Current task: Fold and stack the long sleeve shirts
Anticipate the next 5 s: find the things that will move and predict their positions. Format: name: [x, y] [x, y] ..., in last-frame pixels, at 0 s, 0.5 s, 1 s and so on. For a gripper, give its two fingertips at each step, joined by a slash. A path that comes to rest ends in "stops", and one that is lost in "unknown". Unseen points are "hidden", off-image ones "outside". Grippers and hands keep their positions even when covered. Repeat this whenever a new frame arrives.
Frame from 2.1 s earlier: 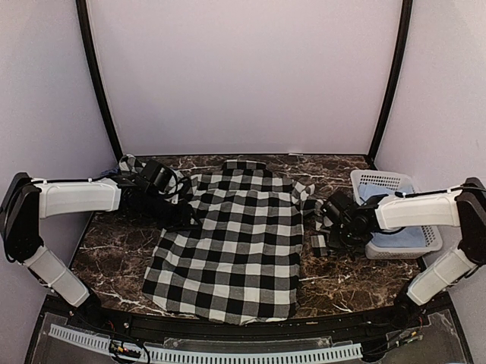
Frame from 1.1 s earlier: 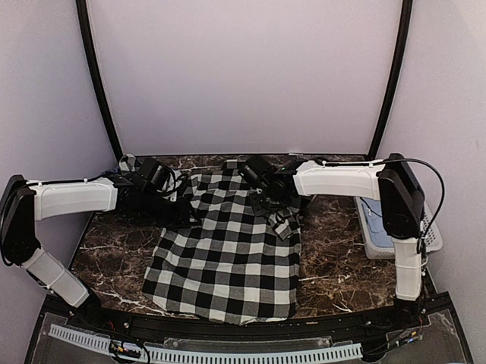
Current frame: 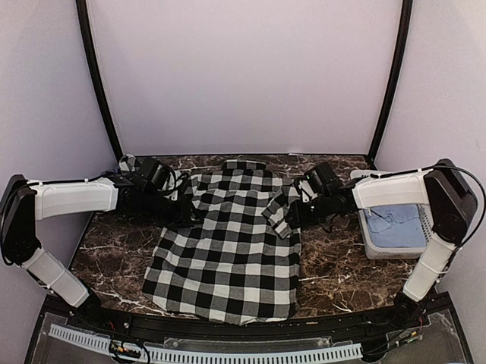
black and white checked shirt: [228, 242] [228, 242] [228, 242] [227, 242] [227, 242] [227, 242] [226, 242] [226, 242] [225, 240] [224, 237] [229, 228]
robot's left gripper: [195, 225]/[203, 222] [196, 224]/[204, 221] [203, 223]/[211, 220] [224, 217]/[233, 215] [228, 206]/[243, 208] [230, 204]/[243, 206] [232, 203]/[232, 203] [204, 184]/[205, 184] [198, 176]/[199, 176] [205, 181]/[206, 181] [205, 172]/[205, 172]
robot's right gripper: [286, 219]/[297, 220] [287, 223]/[297, 223] [289, 221]/[289, 221] [258, 204]/[259, 204] [241, 199]/[241, 199] [239, 197]/[239, 197] [237, 192]/[245, 196] [275, 181]/[289, 185] [285, 203]/[298, 207] [288, 189]/[288, 189] [284, 167]/[294, 171]

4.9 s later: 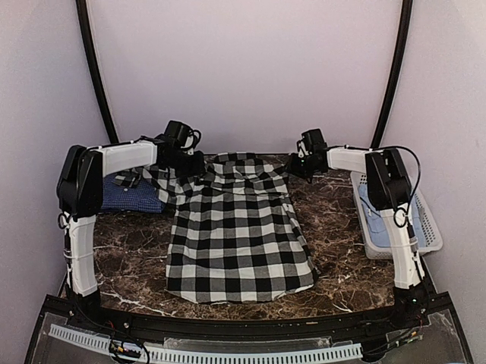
black and white checked shirt: [229, 228] [229, 228] [229, 228] [228, 227] [227, 226] [222, 225] [218, 224] [215, 224] stops
robot's left gripper: [205, 172]/[205, 171] [208, 170]/[208, 170] [211, 166]/[212, 166] [213, 162]/[213, 161] [214, 146]/[214, 146] [196, 141]/[197, 141] [187, 134]/[187, 133] [181, 134]/[182, 134] [174, 142]/[174, 142] [168, 140]/[169, 140] [173, 146]/[174, 146]
robot's right gripper: [283, 169]/[292, 173] [295, 176]/[306, 179] [303, 234]/[311, 234] [308, 268]/[315, 268] [301, 267]/[301, 267] [272, 278]/[273, 278] [260, 275]/[260, 275] [243, 277]/[243, 277] [243, 282]/[243, 282] [241, 281]/[241, 281] [233, 284]/[240, 282]

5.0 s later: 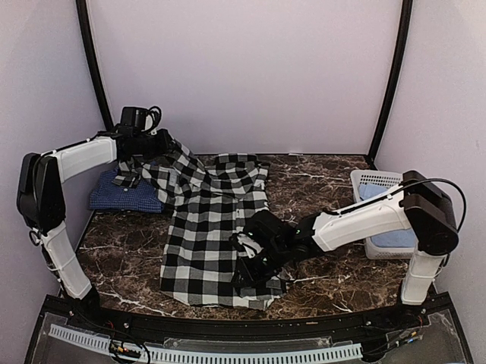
robot's left gripper: [173, 146]/[174, 146] [208, 164]/[209, 164] [246, 214]/[246, 214] [256, 241]/[256, 241] [258, 248]/[260, 249] [258, 246]/[266, 249] [228, 209]/[235, 207] [238, 200]/[244, 197] [270, 220]/[276, 219] [274, 238]/[280, 239] [284, 249]/[290, 250]
robot's right gripper: [233, 284]/[240, 282] [249, 211]/[269, 212] [278, 174]/[305, 181] [281, 176]/[308, 182] [282, 179]/[309, 186] [279, 185]/[305, 191] [260, 191]/[271, 194] [251, 171]/[259, 174] [267, 171]/[276, 176] [263, 170]/[266, 172] [267, 167]/[267, 167]

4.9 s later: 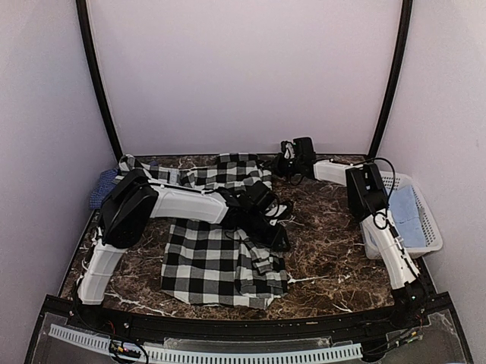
black and white checked shirt: [216, 230] [218, 228] [218, 228] [219, 228] [226, 229] [241, 232] stops
robot's left gripper: [283, 248]/[289, 250] [288, 239]/[294, 241] [228, 187]/[235, 186] [194, 232]/[201, 231] [203, 244]/[211, 243] [216, 246]/[224, 245] [169, 183]/[179, 179] [112, 179]/[121, 172] [107, 184]/[114, 176] [113, 182]/[118, 174] [117, 177]/[118, 175]
robot's right gripper: [267, 167]/[267, 167] [267, 161]/[277, 168] [262, 152]/[277, 163] [234, 178]/[248, 189] [249, 189]/[263, 199] [269, 188]/[284, 199] [267, 178]/[285, 185] [266, 152]/[286, 155] [269, 154]/[291, 155] stops

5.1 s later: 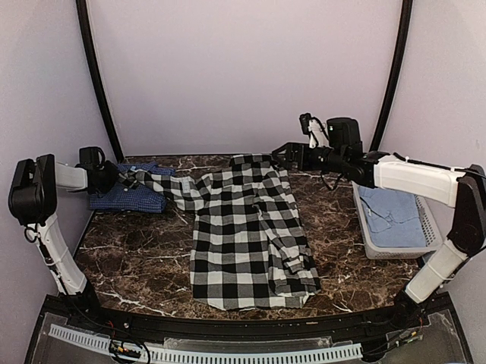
black and white checked shirt: [243, 232] [244, 231] [246, 232] [248, 234] [248, 234] [249, 234] [250, 234] [251, 234] [252, 232] [252, 224] [254, 227]
robot's left gripper: [118, 175]/[118, 175] [130, 159]/[131, 158] [173, 161]/[173, 161] [213, 174]/[213, 174] [230, 178]/[230, 177] [236, 178]/[237, 178] [239, 177]/[239, 177] [234, 183]/[239, 179] [197, 182]/[206, 177] [180, 249]/[189, 245] [187, 270]/[197, 267]
robot's right gripper: [272, 155]/[294, 155] [270, 157]/[292, 157] [240, 161]/[268, 153] [242, 165]/[266, 164] [226, 189]/[249, 188] [221, 197]/[244, 196] [222, 193]/[242, 193] [235, 196]/[236, 196] [249, 167]/[250, 167] [260, 123]/[261, 123] [276, 134]/[276, 134]

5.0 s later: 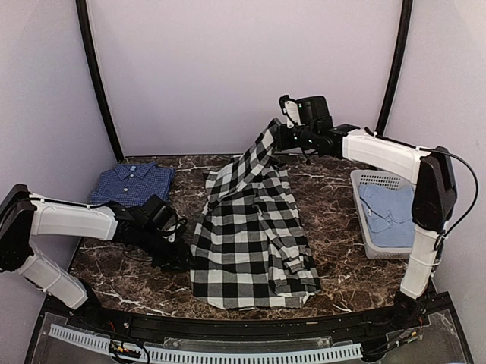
black and white checked shirt: [254, 227] [257, 230] [253, 233] [249, 234] [251, 234] [254, 233] [257, 231] [261, 228] [265, 223] [264, 223] [263, 229]
robot's left gripper: [187, 271]/[198, 267] [196, 275]/[204, 272] [189, 270]/[189, 270] [185, 266]/[192, 266] [198, 261]/[206, 261] [186, 260]/[199, 259] [191, 265]/[195, 265] [219, 257]/[219, 257] [246, 278]/[246, 278] [252, 284]/[255, 284] [239, 263]/[249, 264]
robot's right gripper: [277, 134]/[278, 134] [295, 140]/[295, 140] [287, 162]/[288, 162] [292, 143]/[292, 143] [323, 134]/[324, 134] [326, 138]/[326, 139] [323, 138]/[324, 139] [316, 127]/[317, 127] [311, 117]/[312, 117] [299, 110]/[300, 110] [272, 149]/[273, 149]

